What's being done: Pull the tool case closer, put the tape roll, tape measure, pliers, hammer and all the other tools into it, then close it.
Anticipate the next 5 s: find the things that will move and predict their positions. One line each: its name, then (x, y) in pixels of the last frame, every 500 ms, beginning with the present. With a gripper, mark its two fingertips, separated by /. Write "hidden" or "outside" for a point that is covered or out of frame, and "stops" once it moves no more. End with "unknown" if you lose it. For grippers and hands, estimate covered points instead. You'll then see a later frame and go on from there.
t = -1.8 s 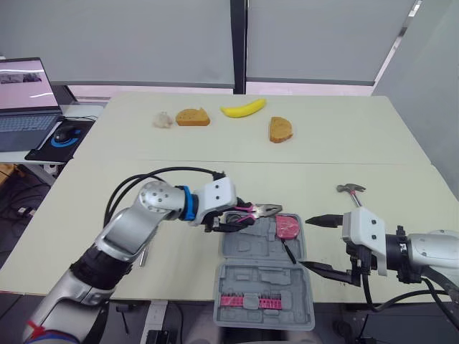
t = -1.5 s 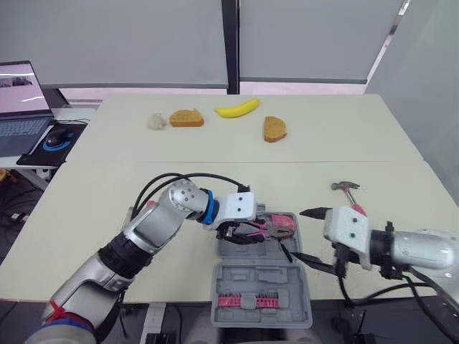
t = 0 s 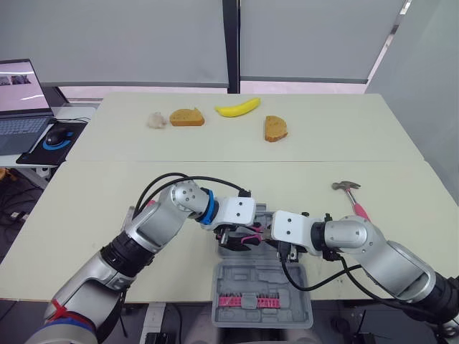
pink and black pliers: (260, 234) (258, 234) (253, 237) (250, 242) stops
left gripper: (255, 229)/(252, 249) (218, 214)/(211, 252) (210, 230)/(201, 269) (209, 227)/(202, 266) (209, 226)/(201, 264) (207, 224)/(200, 262) (207, 224)/(200, 262) (204, 226)/(199, 264) (207, 238)/(204, 265) (212, 252)/(210, 265) (217, 262)/(217, 264)
right gripper: (266, 231)/(265, 241) (279, 226)/(278, 241) (268, 234)/(268, 242) (263, 240)/(263, 246) (261, 240)/(261, 251) (242, 216)/(247, 233) (239, 231)/(241, 237) (238, 234)/(239, 238) (258, 242)/(259, 245) (284, 251)/(284, 253) (302, 258)/(302, 260)

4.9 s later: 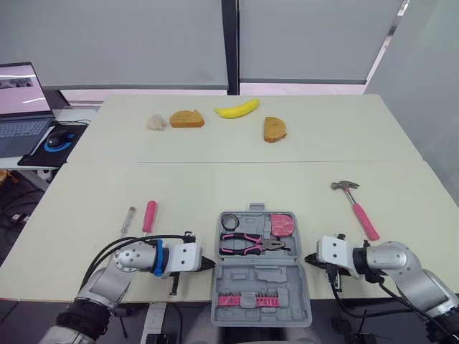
pink and black pliers: (250, 244) (250, 244) (252, 234) (254, 221) (253, 216) stops
grey tool case: (260, 269) (260, 269) (260, 257) (261, 241) (260, 234) stops
black tape roll: (229, 222) (229, 222) (232, 214) (234, 202) (233, 196) stops
pink tape measure: (283, 226) (281, 225) (282, 217) (283, 205) (281, 199) stops
left gripper: (215, 263)/(215, 265) (222, 259)/(222, 262) (225, 248)/(225, 250) (228, 233)/(228, 235) (222, 224)/(222, 227) (195, 214)/(196, 216) (168, 203)/(169, 205) (129, 205)/(135, 208) (44, 256)/(72, 261) (64, 249)/(95, 256) (67, 256)/(100, 258)
right gripper: (304, 258)/(304, 260) (293, 258)/(293, 260) (293, 248)/(293, 251) (293, 234)/(293, 236) (296, 227)/(295, 229) (317, 220)/(317, 222) (339, 213)/(338, 215) (364, 211)/(361, 215) (399, 228)/(390, 241) (407, 229)/(385, 252) (311, 186)/(306, 224)

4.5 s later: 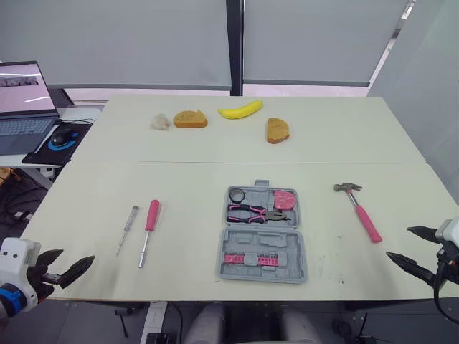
clear tester screwdriver: (125, 229) (125, 229) (124, 230) (123, 230) (121, 231) (184, 217) (193, 229) (193, 230) (193, 230) (189, 230) (189, 230)
left gripper: (64, 249)/(95, 256) (67, 256)/(100, 258) (86, 246)/(109, 248) (105, 236)/(119, 237) (124, 226)/(128, 227) (187, 212)/(192, 212) (190, 222)/(197, 224) (168, 210)/(189, 218) (174, 201)/(174, 222) (200, 220)/(179, 226) (196, 226)/(186, 227)
right gripper: (407, 229)/(385, 252) (311, 186)/(306, 224) (298, 188)/(295, 229) (285, 190)/(283, 233) (272, 192)/(271, 237) (273, 192)/(271, 237) (273, 199)/(272, 243) (274, 200)/(273, 243) (274, 202)/(271, 245) (272, 206)/(265, 247) (269, 210)/(263, 252)

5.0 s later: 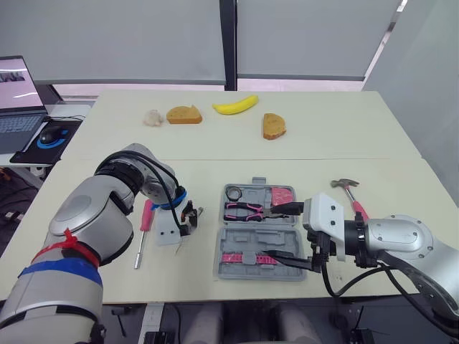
clear tester screwdriver: (189, 230) (184, 234) (193, 217) (191, 217) (180, 226) (179, 227) (187, 222) (188, 218) stops
left gripper: (196, 226)/(186, 227) (189, 229)/(183, 230) (197, 213)/(193, 217) (195, 214)/(192, 219) (185, 224)/(184, 229) (184, 225)/(185, 229) (188, 218)/(192, 220) (186, 215)/(193, 219) (177, 212)/(195, 222) (181, 212)/(203, 226) (189, 214)/(194, 219)
right gripper: (269, 210)/(263, 252) (268, 207)/(260, 249) (264, 211)/(258, 252) (260, 213)/(255, 253) (258, 215)/(252, 254) (253, 217)/(247, 257) (248, 218)/(242, 260) stops

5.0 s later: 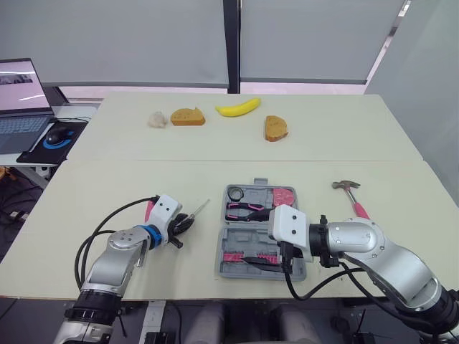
clear tester screwdriver: (191, 217) (185, 204) (208, 214) (231, 225) (255, 236) stops
left gripper: (189, 214)/(194, 219) (184, 201)/(189, 205) (208, 213)/(211, 216) (233, 224)/(234, 227) (257, 235)/(257, 238) (256, 233)/(256, 235) (253, 229)/(253, 231) (253, 230)/(253, 233) (252, 232)/(252, 235) (215, 209)/(216, 211) (136, 215)/(149, 219)
right gripper: (246, 217)/(241, 259) (262, 211)/(253, 252) (271, 217)/(262, 256) (280, 222)/(271, 261) (289, 228)/(280, 265) (289, 227)/(279, 264) (290, 224)/(279, 261) (294, 225)/(284, 261) (295, 225)/(287, 262) (322, 206)/(308, 239) (383, 220)/(360, 245)

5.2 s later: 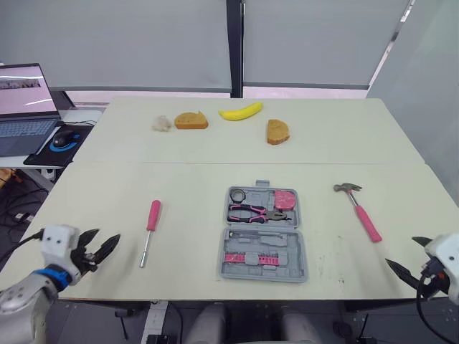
pink-handled hammer: (357, 209) (357, 209) (357, 209) (357, 209) (357, 209) (353, 206) (353, 222) (339, 230) (328, 236) stops
left gripper: (100, 229)/(120, 234) (103, 233)/(132, 240) (179, 197)/(197, 221) (234, 183)/(240, 223) (256, 186)/(261, 227) (260, 188)/(263, 231) (253, 197)/(255, 240) (250, 208)/(249, 252) (247, 216)/(245, 261) stops
right gripper: (412, 238)/(385, 259) (409, 232)/(383, 252) (380, 206)/(358, 225) (360, 197)/(343, 206) (354, 192)/(338, 202) (349, 196)/(343, 201) (350, 209)/(344, 213) (337, 217)/(330, 220) (327, 223)/(319, 226) (326, 221)/(316, 224) (331, 216)/(308, 219)

